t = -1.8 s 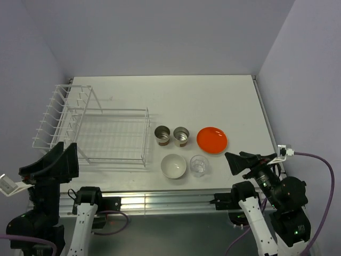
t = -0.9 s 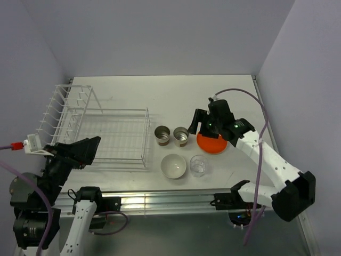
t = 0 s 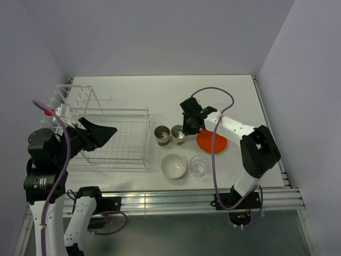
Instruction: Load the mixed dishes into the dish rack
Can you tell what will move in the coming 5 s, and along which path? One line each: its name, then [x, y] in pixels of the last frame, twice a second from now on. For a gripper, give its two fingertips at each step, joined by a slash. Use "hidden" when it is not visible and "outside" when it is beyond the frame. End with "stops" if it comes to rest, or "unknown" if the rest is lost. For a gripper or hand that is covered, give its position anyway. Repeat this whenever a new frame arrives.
cream and brown steel cup: [178, 134] [180, 122] [162, 124] [159, 124] [157, 118] [147, 102] [134, 108] [130, 113] [134, 118] stops
robot's left gripper: [105, 131]/[115, 128] [126, 121]/[132, 122] [145, 123]/[146, 128] [153, 126]/[150, 133] [157, 124]/[156, 127] [139, 105]/[148, 105] [123, 114]/[138, 114] [120, 114]/[134, 114] [126, 121]/[139, 122] [126, 120]/[141, 121] [120, 117]/[139, 117]
robot's right gripper: [186, 134]/[186, 134] [189, 121]/[189, 121] [171, 122]/[171, 122] [166, 122]/[166, 122] [165, 120]/[165, 120] [168, 112]/[179, 116] [176, 122]/[192, 124] [174, 128]/[191, 129] [169, 132]/[185, 132] [164, 131]/[180, 132] [164, 138]/[180, 137]

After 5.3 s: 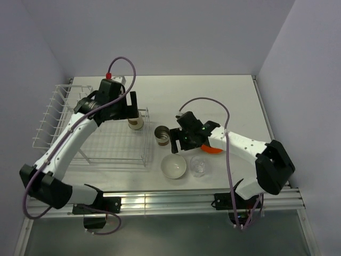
beige ceramic bowl: [174, 166] [172, 164] [171, 153] [171, 140] [169, 136] [168, 132] [168, 131] [167, 129] [164, 132] [157, 133] [143, 133]
robot's left gripper: [119, 116]/[138, 115] [131, 130]/[147, 129] [139, 134]/[150, 136] [148, 138]/[154, 138] [151, 135]/[156, 134] [155, 133]/[160, 131] [159, 134]/[163, 131] [157, 132]/[161, 128] [156, 135]/[161, 131] [150, 142]/[158, 138] [132, 130]/[143, 127]
robot's right gripper: [173, 151]/[188, 147] [178, 159]/[185, 156] [181, 154]/[181, 154] [181, 135]/[181, 135] [176, 134]/[177, 134] [175, 132]/[175, 132] [175, 130]/[175, 130] [173, 127]/[173, 127] [170, 126]/[172, 125] [165, 120]/[171, 119] [169, 120]/[175, 119]

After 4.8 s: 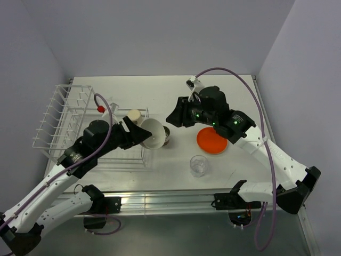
beige ceramic bowl: [152, 134] [129, 132] [115, 135] [110, 135] [105, 135] [101, 136] [102, 136] [107, 136] [114, 137] hidden [117, 138]
robot's left gripper: [141, 137]/[150, 133] [116, 130]/[130, 127] [100, 138]/[116, 136] [101, 134]/[116, 135] [92, 134]/[106, 135] [90, 135]/[103, 136] [90, 135]/[101, 136] [93, 135]/[110, 137] [105, 137]/[123, 139] [107, 141]/[128, 139] [114, 140]/[134, 135]
robot's right gripper: [166, 119]/[173, 118] [171, 122]/[178, 121] [176, 126]/[182, 126] [185, 130]/[191, 129] [188, 130]/[194, 129] [189, 130]/[194, 130] [189, 130]/[195, 129] [189, 130]/[194, 130] [190, 132]/[196, 131] [176, 136]/[182, 135] [164, 128]/[170, 128]

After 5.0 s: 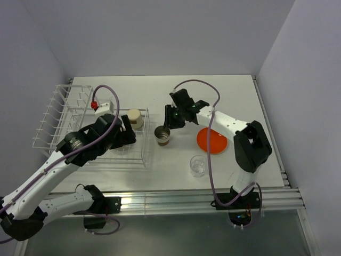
cream and brown steel cup: [163, 135] [162, 134] [166, 126] [168, 134] [171, 132] [169, 133] [151, 130] [134, 133] [123, 139] [127, 144] [130, 147]
robot's left gripper: [114, 140]/[134, 135] [119, 138]/[139, 133] [136, 136]/[152, 134] [147, 135]/[159, 136] [156, 134]/[164, 138] [160, 133]/[165, 137] [151, 136]/[158, 137] [117, 138]/[132, 135] [111, 141]/[127, 140] [119, 146]/[133, 146] [121, 146]/[135, 147]
robot's right gripper: [164, 128]/[170, 128] [167, 134]/[167, 134] [173, 125]/[173, 125] [173, 134]/[173, 134] [174, 131]/[174, 131] [171, 132]/[171, 132] [167, 121]/[170, 126] [187, 128]/[203, 130] [196, 132]/[213, 133] [197, 135]/[215, 137] [196, 144]/[214, 145]

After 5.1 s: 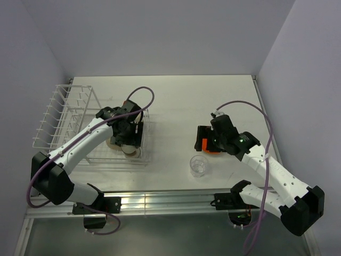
clear drinking glass: [199, 166] [199, 166] [197, 165] [188, 156] [175, 143] [170, 139] [168, 137] [164, 136] [162, 136] [159, 129] [125, 108]
robot's left gripper: [121, 145]/[137, 147] [118, 143]/[135, 143] [117, 130]/[133, 129] [129, 130]/[142, 130] [148, 139]/[155, 142] [152, 138]/[155, 145] [154, 136]/[155, 143] [154, 136]/[154, 143] [156, 135]/[157, 140] [151, 130]/[154, 132] [112, 111]/[126, 108]
robot's right gripper: [196, 147]/[213, 147] [197, 151]/[214, 154] [199, 159]/[207, 160] [202, 158]/[202, 158] [186, 134]/[186, 134] [177, 138]/[177, 138] [173, 137]/[173, 137] [170, 136]/[170, 136] [168, 133]/[168, 133] [168, 123]/[172, 128] [189, 124]/[203, 128]

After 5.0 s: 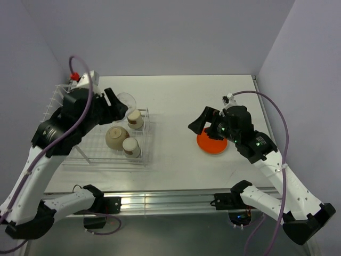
clear drinking glass: [123, 106] [112, 106] [110, 110] [110, 115] [111, 120] [111, 121] [111, 122] [111, 122] [111, 122] [111, 122] hidden
robot's left gripper: [111, 110]/[126, 107] [102, 106]/[117, 106] [104, 112]/[117, 112] [105, 117]/[118, 117] [106, 121]/[119, 120] [108, 122]/[121, 122] [105, 121]/[121, 120] [100, 117]/[119, 115] [112, 114]/[130, 113] [117, 120]/[134, 120] [124, 122]/[139, 122]
robot's right gripper: [190, 125]/[204, 129] [197, 132]/[214, 135] [198, 130]/[215, 134] [199, 130]/[216, 134] [199, 131]/[216, 135] [199, 131]/[216, 135] [200, 135]/[217, 139] [211, 143]/[227, 151] [213, 148]/[224, 157] [211, 146]/[218, 154] [212, 150]/[216, 155]

